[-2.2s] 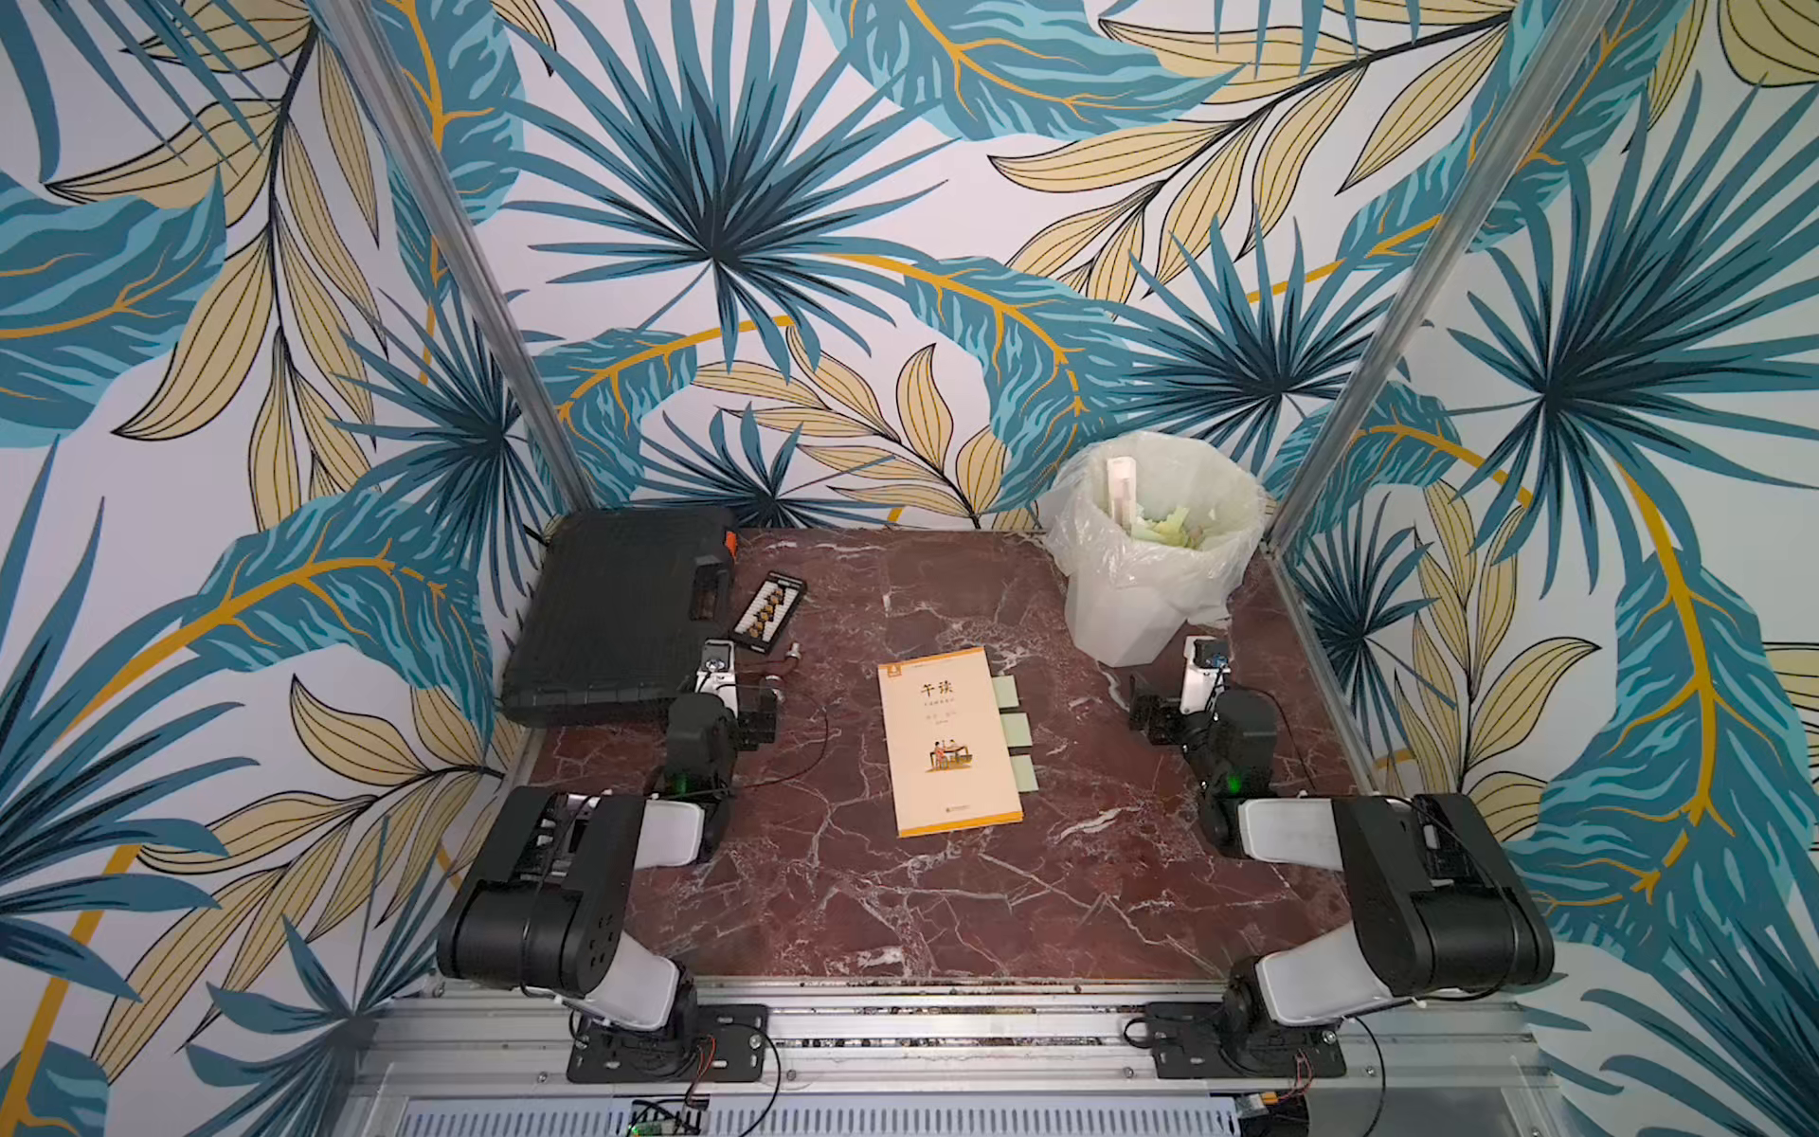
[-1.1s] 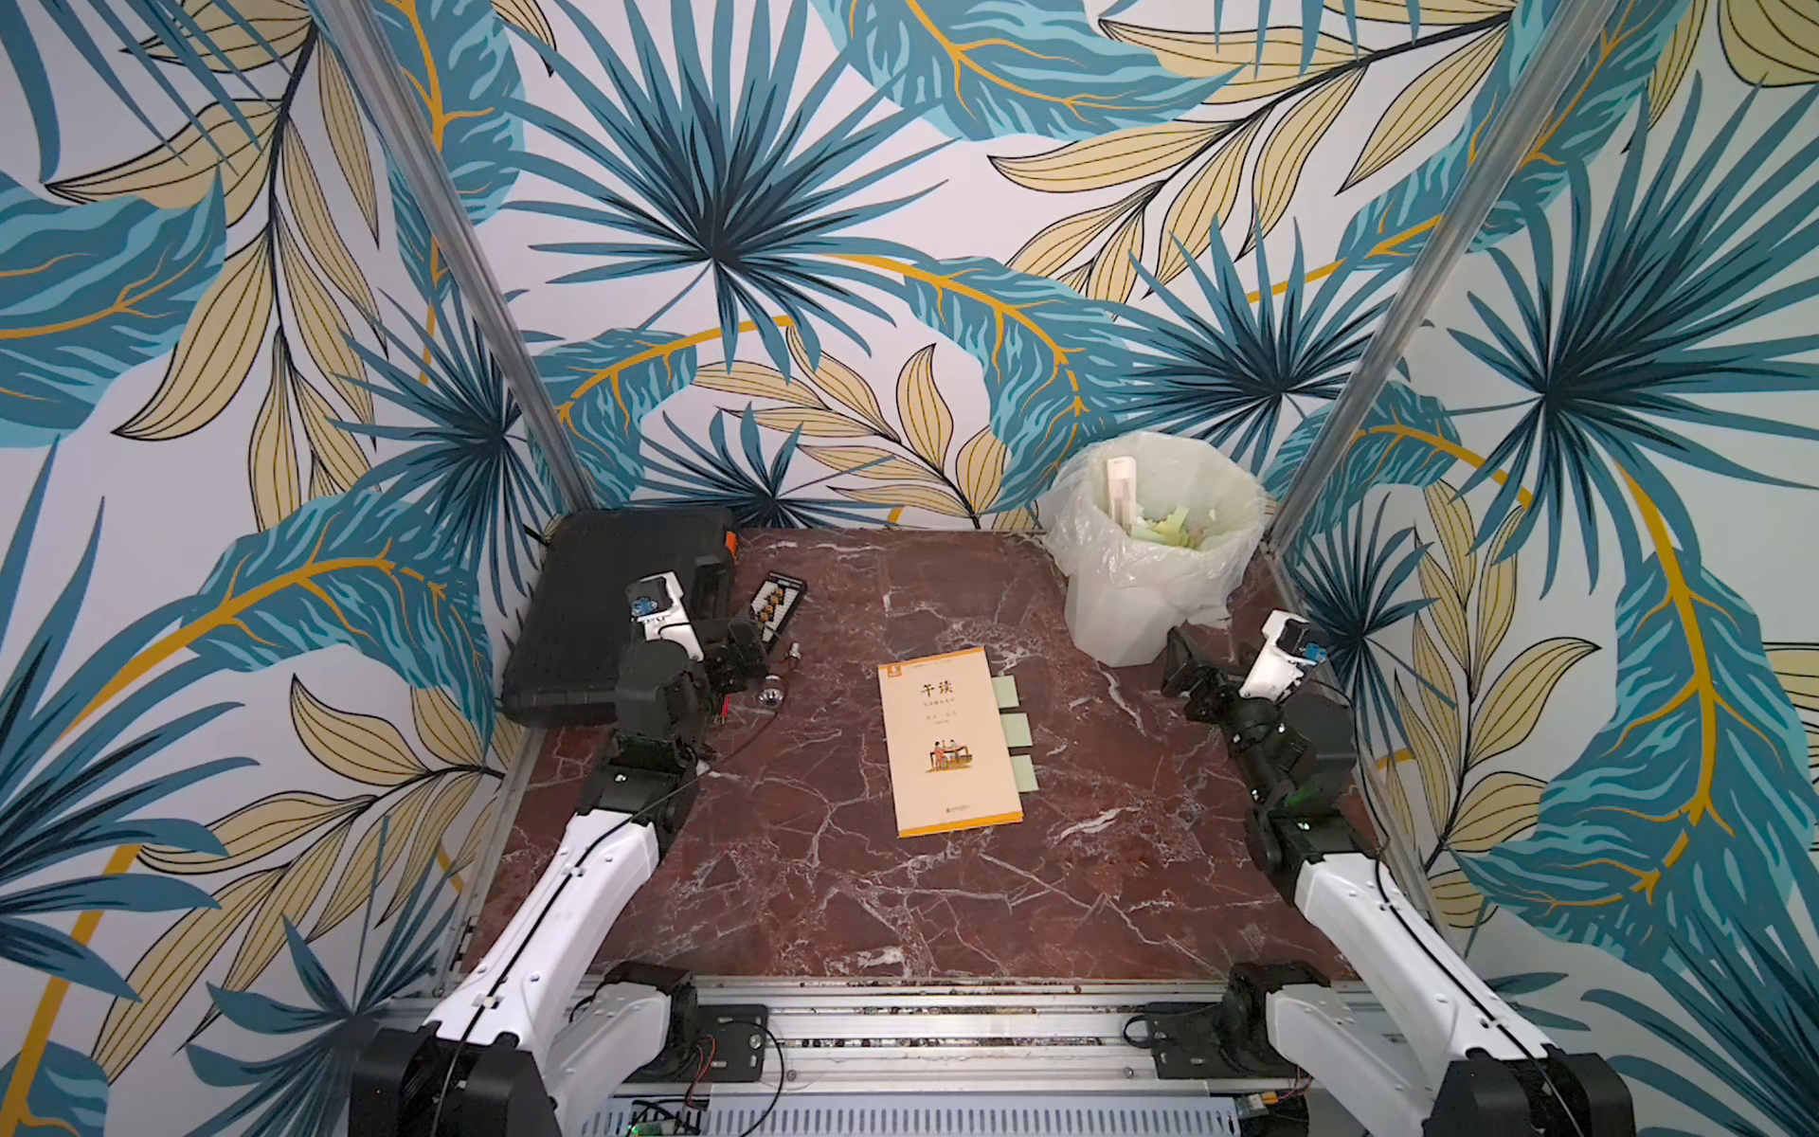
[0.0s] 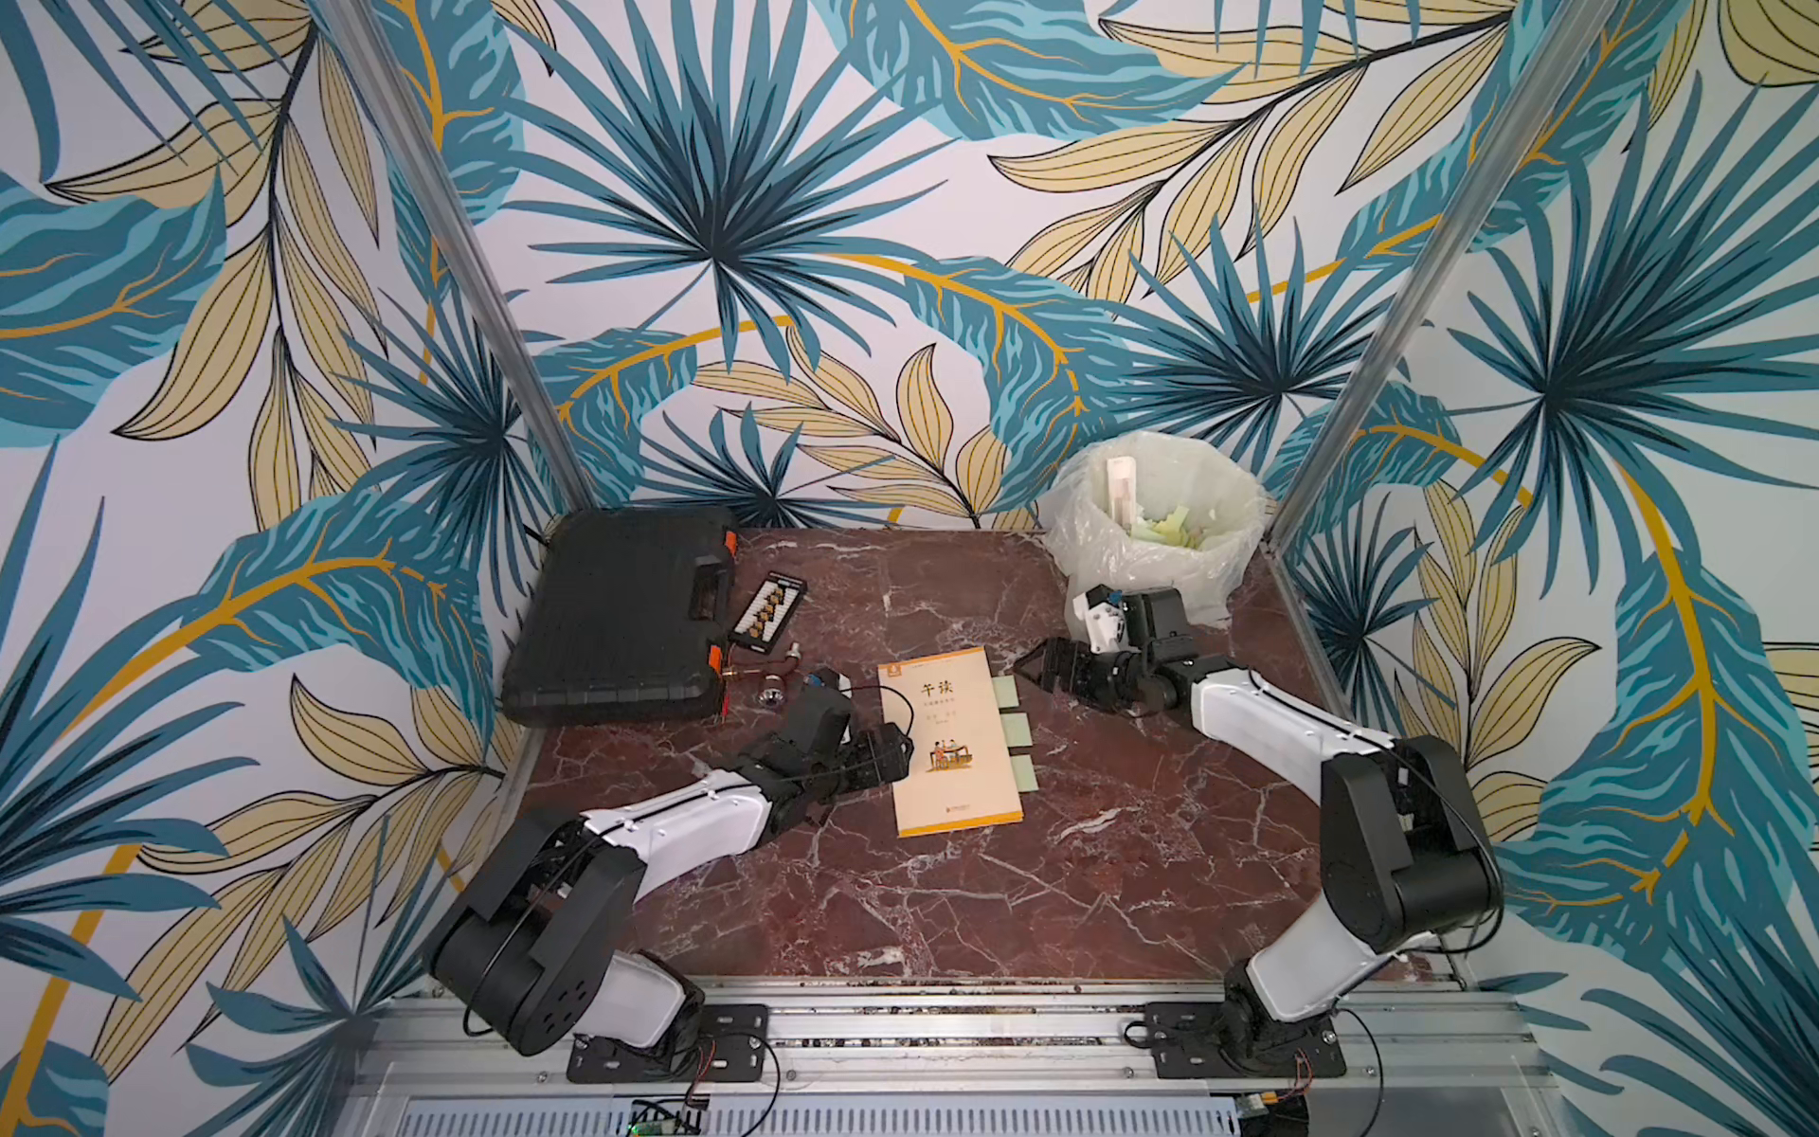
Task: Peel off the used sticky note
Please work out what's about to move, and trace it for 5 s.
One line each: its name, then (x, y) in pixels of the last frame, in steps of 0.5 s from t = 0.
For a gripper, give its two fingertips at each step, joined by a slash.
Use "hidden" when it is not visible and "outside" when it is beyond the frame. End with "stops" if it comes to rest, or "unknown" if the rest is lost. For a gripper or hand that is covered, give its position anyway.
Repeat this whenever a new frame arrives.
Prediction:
pale green sticky note: (998, 694) (998, 694) (998, 694) (998, 694) (1009, 691) (1020, 688) (1040, 698) (1068, 716) (1100, 710) (1142, 665) (1165, 591)
robot's left gripper: (851, 762)/(911, 746) (900, 744)/(962, 736) (908, 743)/(971, 737) (904, 740)/(968, 734) (907, 732)/(971, 727) (947, 731)/(1012, 731) (966, 733)/(1032, 739) (978, 709)/(1049, 731) (973, 712)/(1033, 745) (965, 709)/(1024, 743) (959, 707)/(1018, 740)
robot's right gripper: (1015, 668)/(1058, 685) (1000, 691)/(1041, 709) (992, 685)/(1015, 698) (996, 687)/(1007, 695) (1008, 690)/(1009, 691) (1032, 692)/(1033, 693) (1045, 705)/(1046, 705) (1088, 725)/(1089, 725) (1106, 724)/(1107, 725) (1154, 674)/(1155, 674) (1180, 604)/(1181, 604)

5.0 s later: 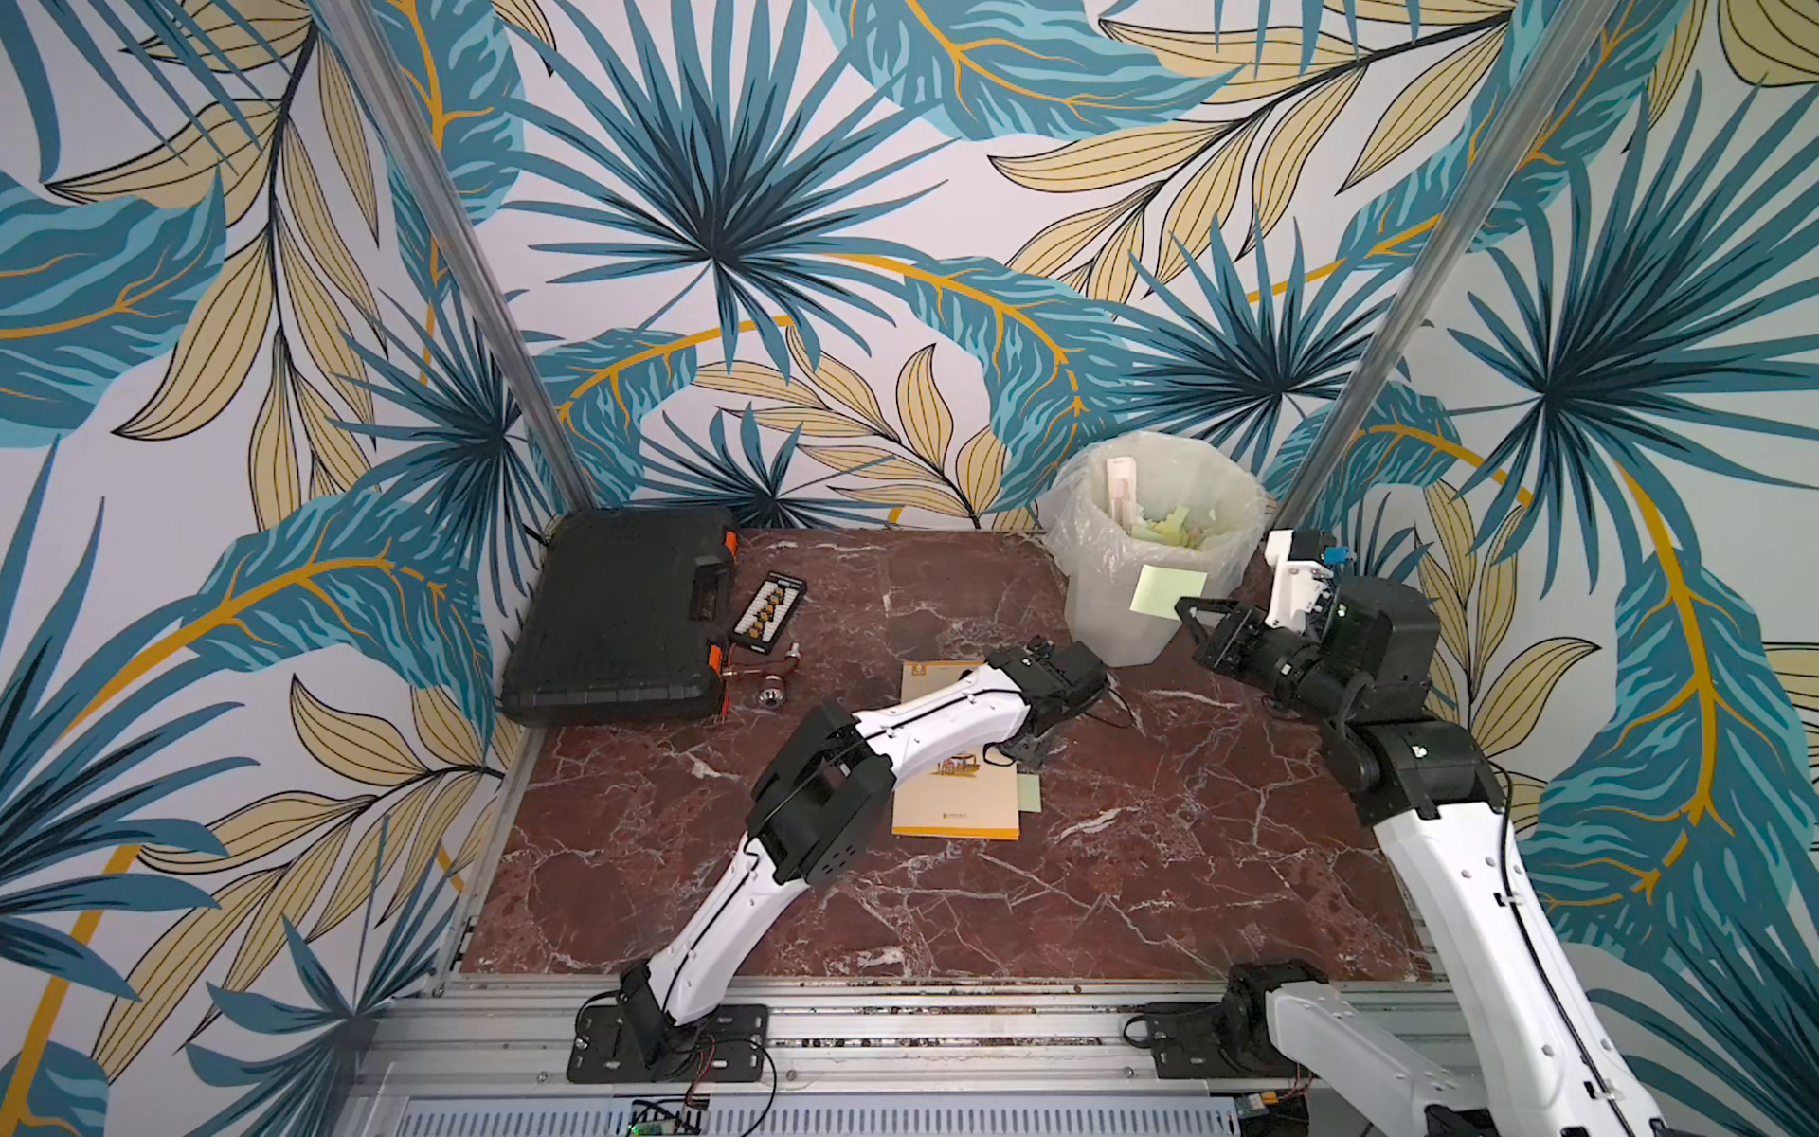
pale green sticky note: (1165, 591) (1161, 541) (1161, 530) stops
robot's right gripper: (1180, 604)/(1181, 604) (1171, 552)/(1172, 553) (1174, 524)/(1176, 526) (1169, 499)/(1197, 526) (1181, 487)/(1212, 516) (1175, 510)/(1205, 539) (1169, 520)/(1199, 549) (1167, 530)/(1196, 558) (1158, 576)/(1181, 599) (1077, 730)/(1085, 737) (1023, 754)/(1028, 759)

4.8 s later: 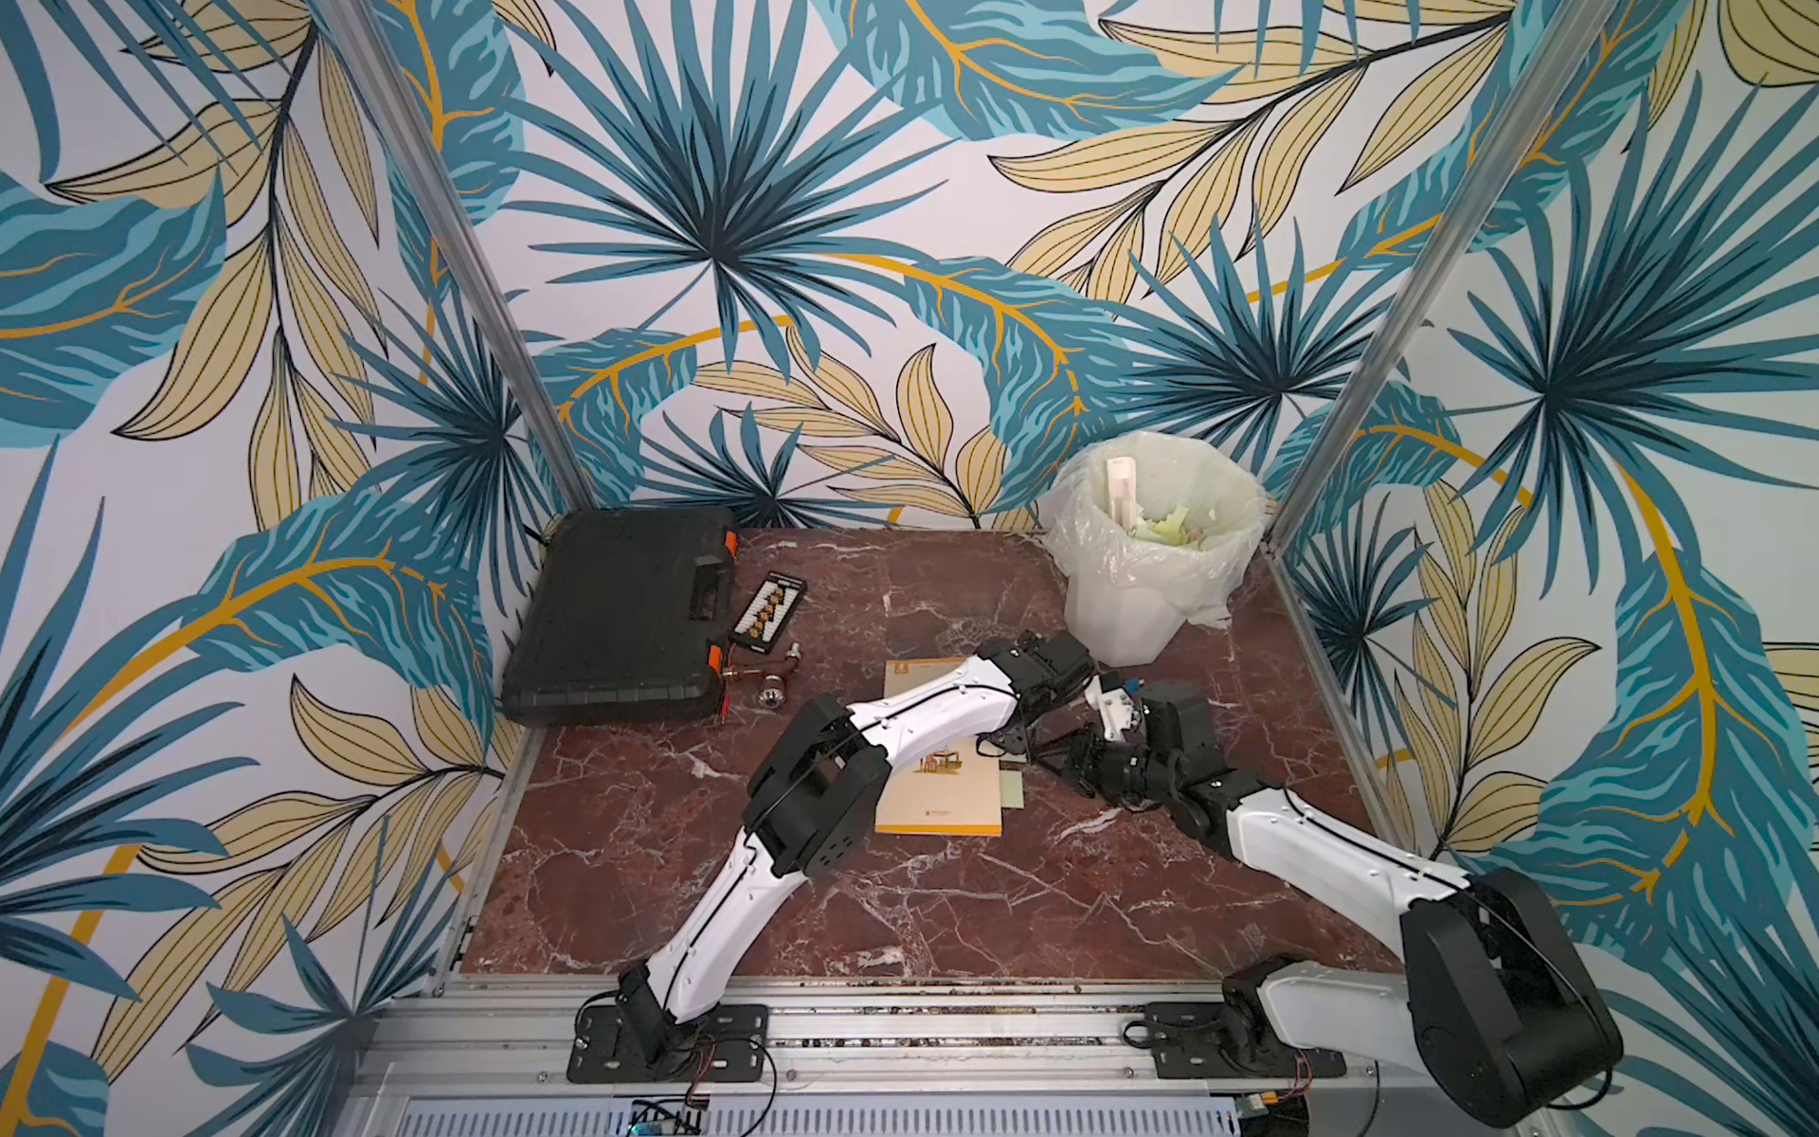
robot's left gripper: (968, 711)/(1000, 728) (965, 710)/(997, 726) (965, 706)/(998, 722) (965, 708)/(998, 724) (966, 708)/(998, 724) (966, 708)/(998, 724) (966, 702)/(999, 718) (966, 701)/(999, 717) (961, 693)/(1001, 709) (889, 720)/(930, 728) (865, 751)/(904, 753)
robot's right gripper: (1030, 756)/(1032, 757) (1048, 743)/(1063, 756) (1086, 796)/(1096, 808) (1051, 833)/(1056, 839) (1007, 816)/(1009, 818) (997, 807)/(999, 809) (995, 801)/(997, 802) (1001, 793)/(1002, 794) stops

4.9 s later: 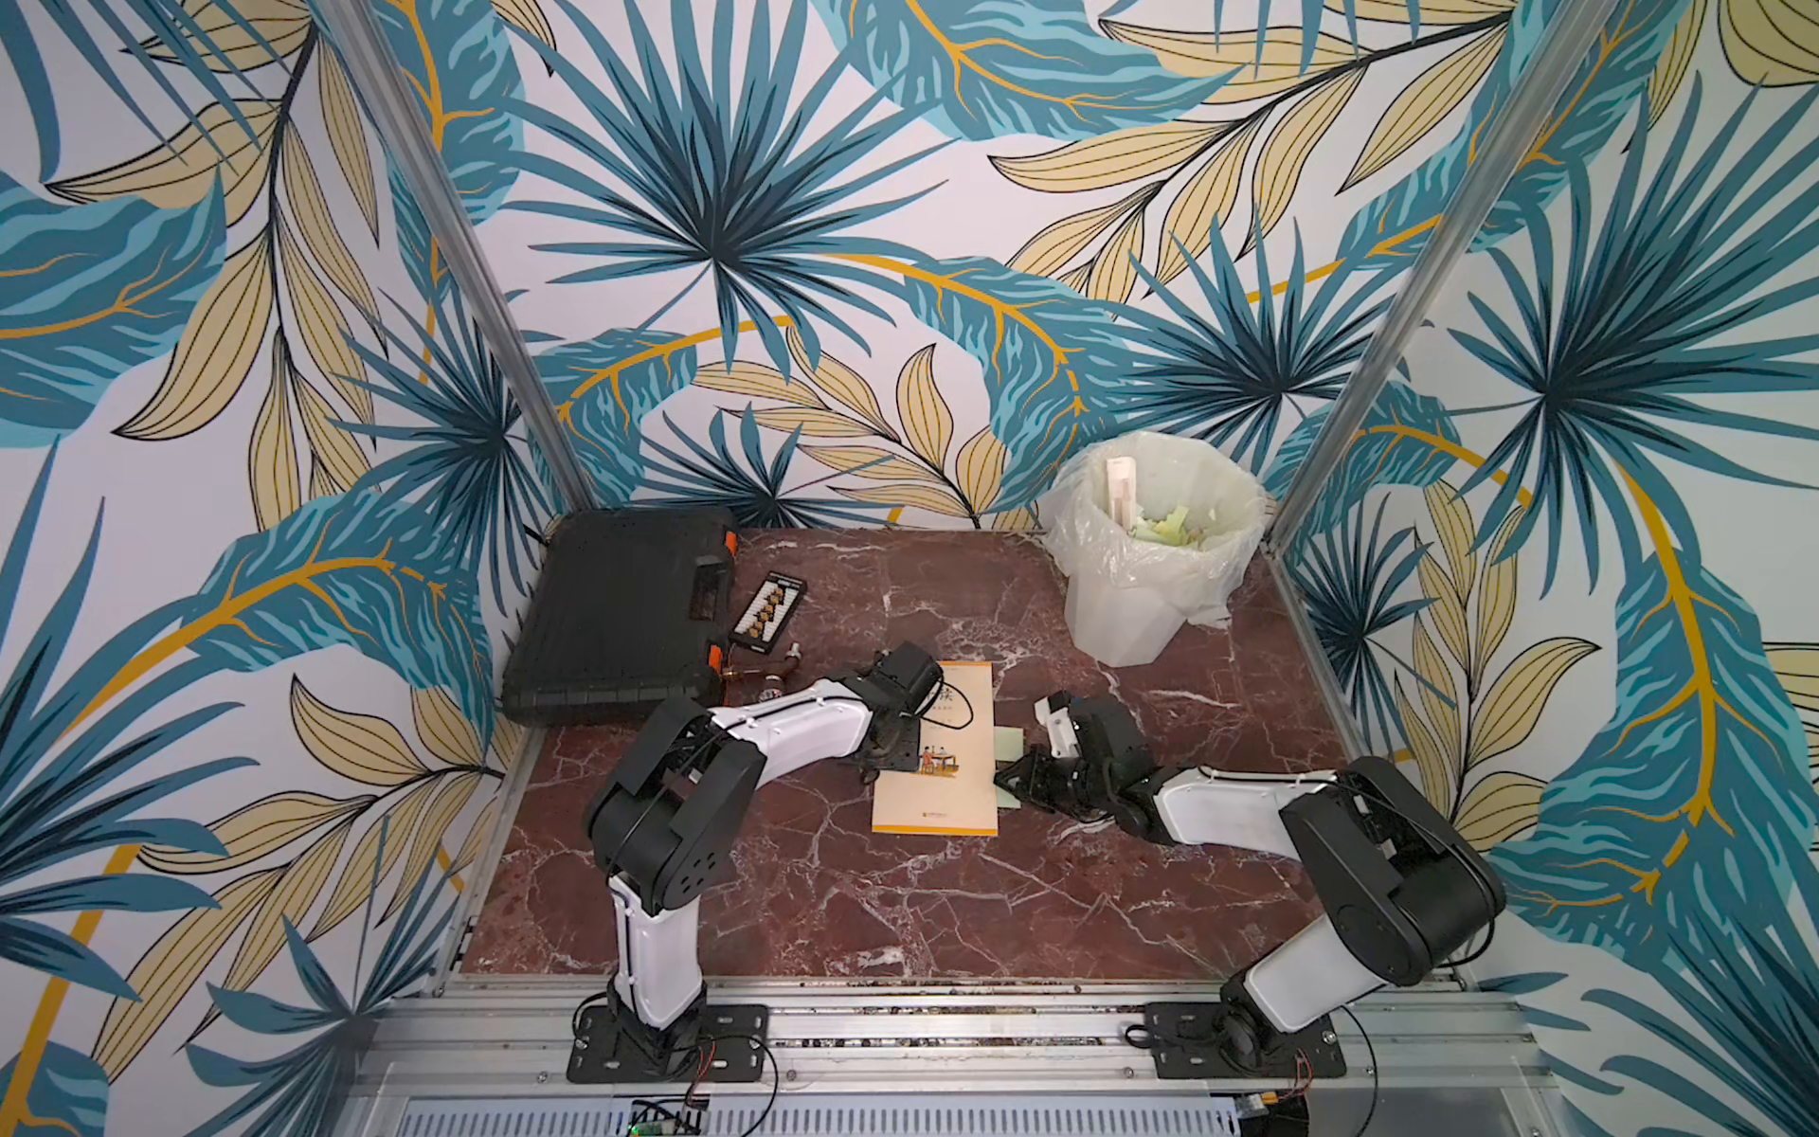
cream and orange book: (938, 745) (938, 745) (938, 745) (937, 742) (936, 740) (938, 733) (949, 736) (912, 748) (915, 748) (892, 733) (884, 731)
robot's left gripper: (864, 751)/(903, 754) (856, 749)/(901, 750) (846, 741)/(875, 740) (846, 753)/(873, 752) (851, 751)/(877, 750) (867, 745)/(893, 743) (844, 757)/(891, 750) (813, 716)/(869, 701) (789, 730)/(841, 711) (790, 719)/(842, 706) (815, 753)/(862, 744)
robot's right gripper: (996, 780)/(997, 781) (1005, 781)/(1006, 782) (1001, 774)/(1003, 775) (997, 774)/(998, 775) (981, 759)/(982, 760) (941, 718)/(941, 719) (916, 726)/(917, 726) (900, 744)/(901, 744) (882, 705)/(883, 706) (847, 689)/(849, 689) (838, 698)/(839, 698)

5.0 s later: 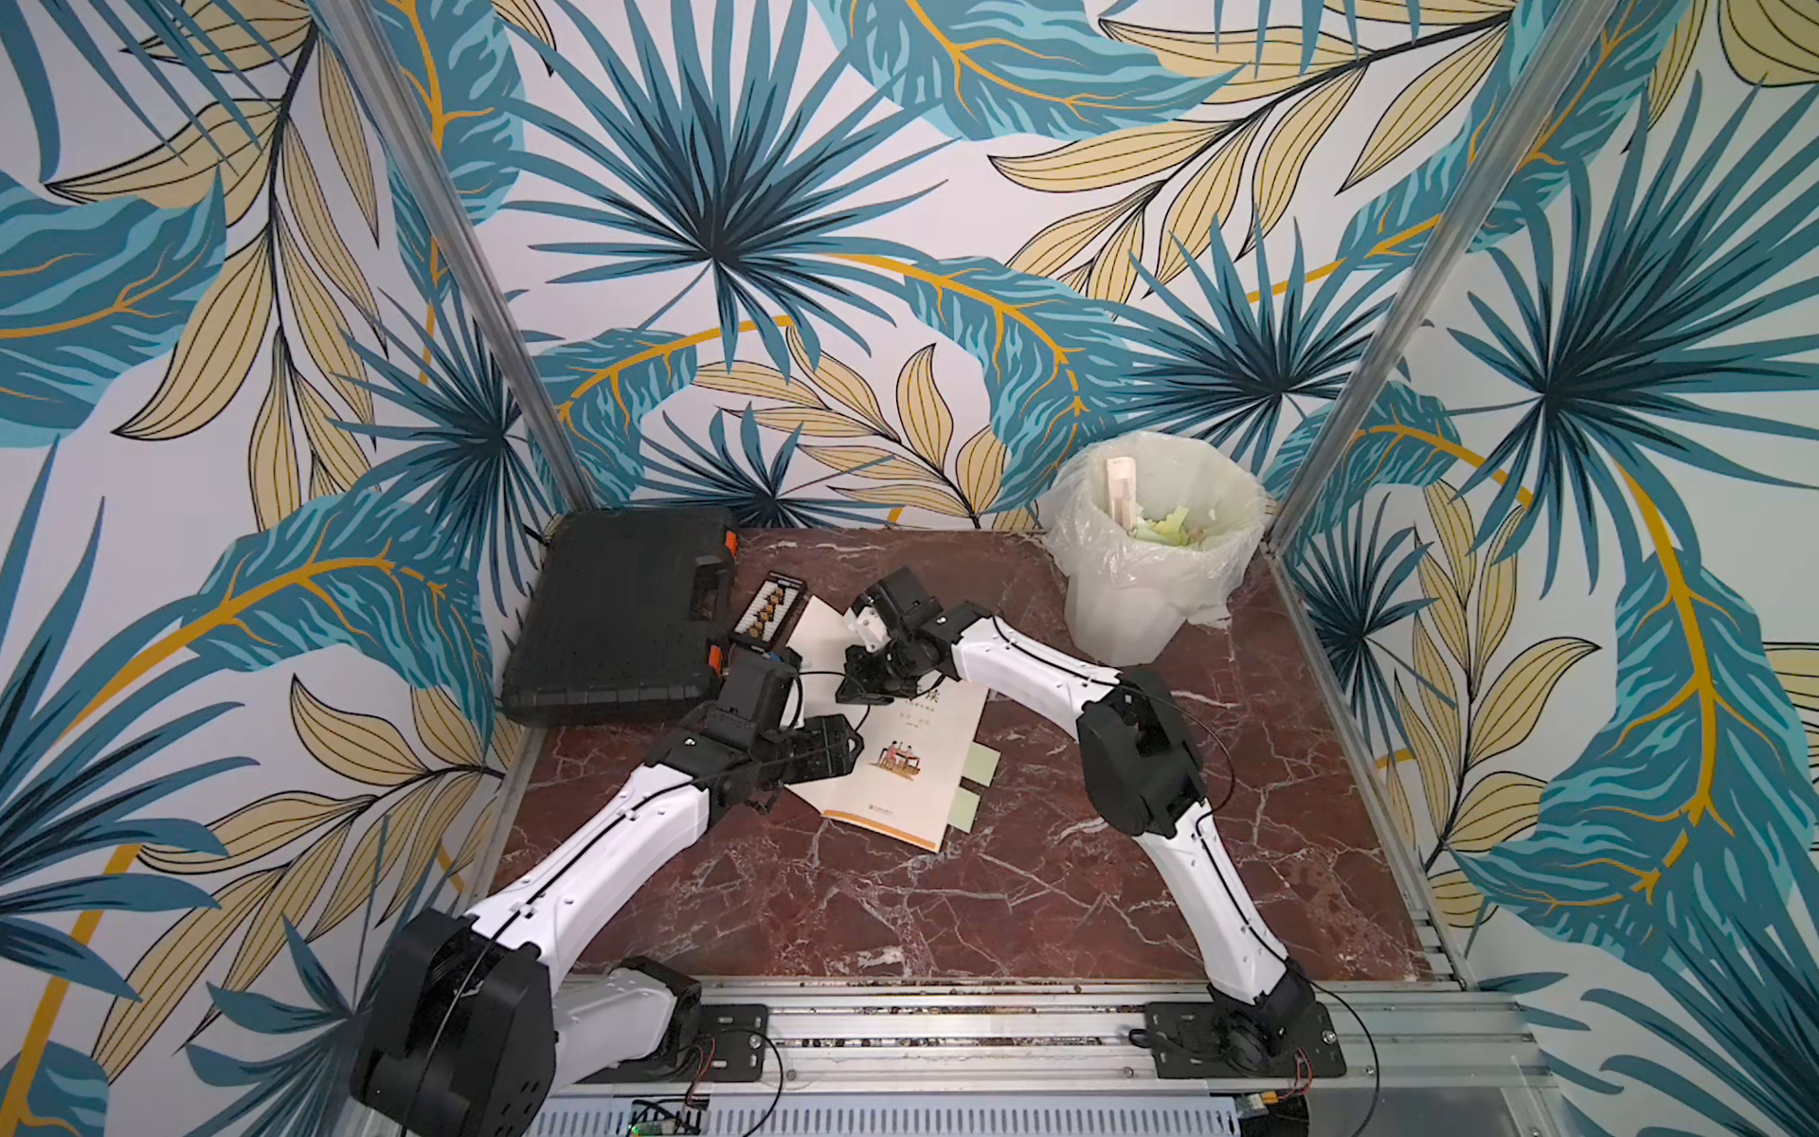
robot's right gripper: (838, 698)/(839, 698) (849, 713)/(851, 713) (913, 666)/(914, 666) (946, 700)/(947, 701) (977, 668)/(979, 669) (981, 665)/(982, 665) (979, 663)/(981, 663) (984, 660)/(985, 660) (974, 662)/(976, 662) (952, 678)/(954, 678) (915, 702)/(917, 702)

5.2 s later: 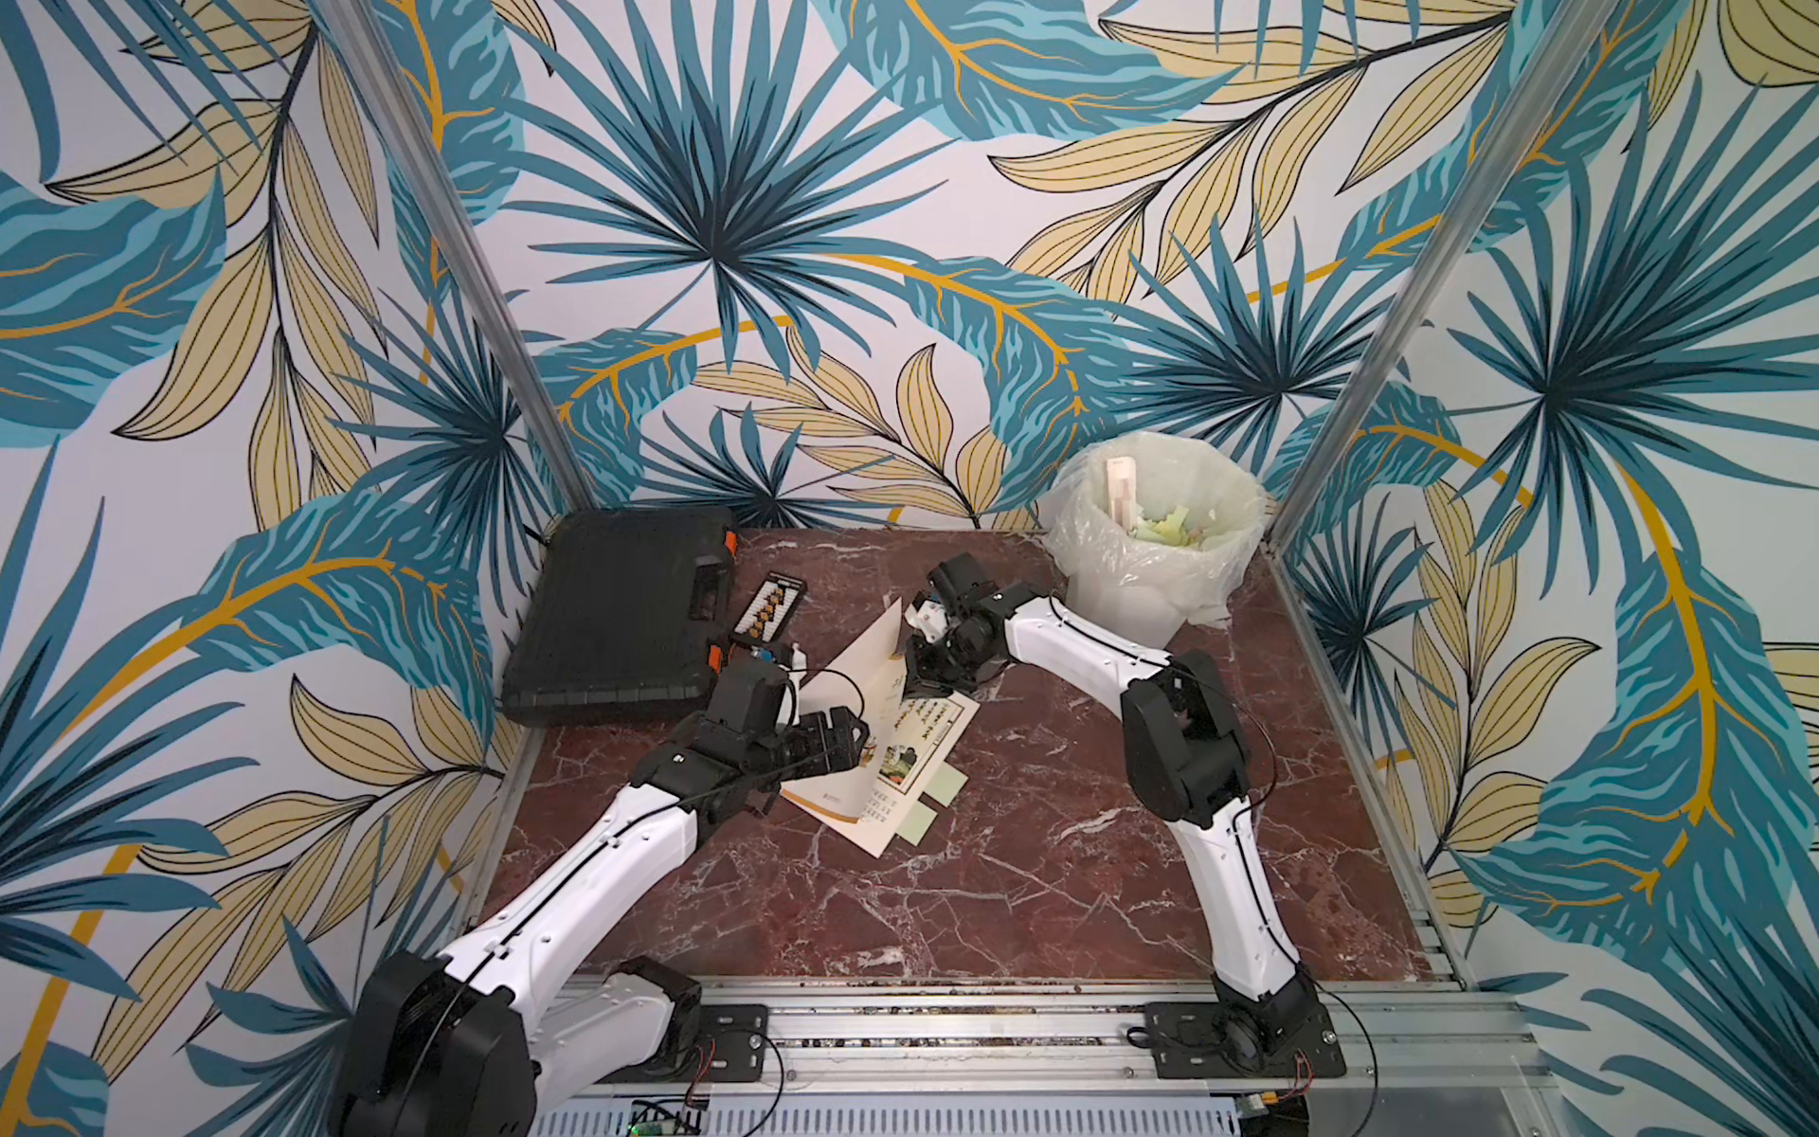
cream and orange book: (875, 739) (873, 739) (868, 731) (861, 719) (845, 714) stops
pale green sticky note: (907, 708) (903, 704) (894, 703) (884, 705) (874, 677) (870, 668) (870, 668) (870, 668) (870, 668) (887, 674) (924, 642)
robot's left gripper: (809, 743)/(867, 731) (830, 746)/(886, 741) (838, 765)/(899, 762) (833, 768)/(890, 761) (815, 739)/(867, 725) (805, 746)/(853, 724) stops
robot's right gripper: (898, 693)/(900, 693) (876, 655)/(877, 655) (858, 662)/(860, 663) (854, 658)/(856, 658) (873, 677)/(883, 679) (882, 683)/(904, 692) (871, 667)/(888, 683) (871, 668)/(884, 681) (881, 684)/(882, 685) (901, 673)/(902, 673) (962, 618)/(963, 619)

